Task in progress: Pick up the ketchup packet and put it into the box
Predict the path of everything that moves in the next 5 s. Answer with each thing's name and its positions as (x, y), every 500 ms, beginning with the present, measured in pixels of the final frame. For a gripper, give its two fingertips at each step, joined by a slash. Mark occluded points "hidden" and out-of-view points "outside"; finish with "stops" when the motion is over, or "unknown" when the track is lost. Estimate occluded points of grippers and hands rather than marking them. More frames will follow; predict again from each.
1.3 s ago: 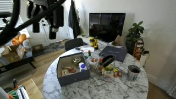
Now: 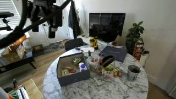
gripper: (52, 38)/(37, 32) (54, 29)/(42, 28) (60, 30)/(52, 31) (67, 41)/(60, 42) (67, 40)/(60, 42) (72, 42)/(66, 43) (77, 43)/(72, 43) (78, 44)/(73, 44) (79, 46)/(75, 45) (78, 47)/(75, 47) (82, 49)/(79, 49)

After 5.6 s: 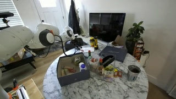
red ketchup packet: (82, 51) (82, 51) (82, 51) (82, 51) (82, 51) (82, 51) (82, 50) (83, 48) (83, 44) (83, 43) (81, 45)
gripper: (82, 48)/(79, 48) (82, 49)/(79, 49) (82, 50)/(79, 50) (81, 51)/(79, 51) (81, 50)/(79, 49) (82, 50)/(80, 49) (82, 50)/(82, 50) (83, 47)/(83, 47) (84, 39)/(84, 40) (82, 43)/(82, 43) (81, 49)/(81, 49)

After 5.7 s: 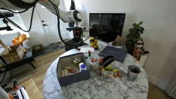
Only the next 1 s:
red ketchup packet: (78, 49) (64, 53) (69, 57)
gripper: (77, 48)/(77, 48) (63, 52)/(63, 52) (68, 55)/(68, 55)

